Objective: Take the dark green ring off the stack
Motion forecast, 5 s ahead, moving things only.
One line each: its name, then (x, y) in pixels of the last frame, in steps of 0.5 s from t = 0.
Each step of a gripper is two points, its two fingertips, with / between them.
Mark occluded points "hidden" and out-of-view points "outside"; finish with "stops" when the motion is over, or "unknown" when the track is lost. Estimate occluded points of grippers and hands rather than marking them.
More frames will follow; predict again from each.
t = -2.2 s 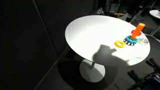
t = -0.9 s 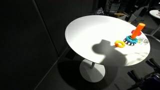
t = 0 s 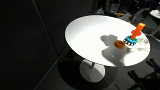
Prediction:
gripper: (144, 18)/(131, 21) (138, 23)/(126, 25) (137, 26)/(125, 28) (137, 26)/(126, 28) (142, 26)/(130, 28) (145, 27)/(134, 28) (143, 31)/(132, 32) (142, 34)/(132, 34) (143, 36)/(133, 36) (143, 37)/(133, 38) (142, 37)/(132, 38)

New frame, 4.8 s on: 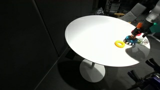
gripper: (143, 37)/(133, 38) (141, 37)/(131, 38) (139, 36)/(130, 36) (142, 38)/(132, 38) (144, 40)/(134, 41) (143, 41)/(133, 42) (141, 40)/(131, 41) (140, 40)/(130, 41) (139, 39)/(129, 40) (138, 38)/(129, 39) (137, 38)/(128, 39)

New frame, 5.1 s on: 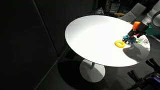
gripper: (137, 38)/(128, 39) (135, 38)/(129, 38) (133, 37)/(130, 37) (131, 35)/(131, 35) (134, 34)/(129, 34) (138, 33)/(129, 34) (138, 34)/(129, 34) (137, 34)/(128, 35) (136, 34)/(127, 35) stops

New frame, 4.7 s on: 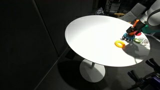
dark green ring: (130, 34) (131, 34) (131, 34) (130, 33) (130, 33) (130, 30) (130, 24) (127, 27) (121, 35) (110, 38) (102, 38)
orange stacking post with striped base: (132, 31) (132, 31) (132, 31) (131, 31) (131, 30) (129, 30) (126, 30) (125, 29) (124, 29) stops
blue ring: (130, 36) (130, 36) (130, 36) (129, 35) (129, 35) (127, 34) (125, 34) (123, 33) (122, 33) stops
gripper: (135, 35)/(126, 35) (135, 34)/(126, 35) (135, 34)/(126, 34) (134, 34)/(126, 35) (133, 34)/(127, 34) (133, 31)/(126, 31) (133, 25)/(127, 25) (134, 20)/(128, 19) (136, 19)/(129, 17) (139, 23)/(132, 22) (147, 29)/(140, 28)

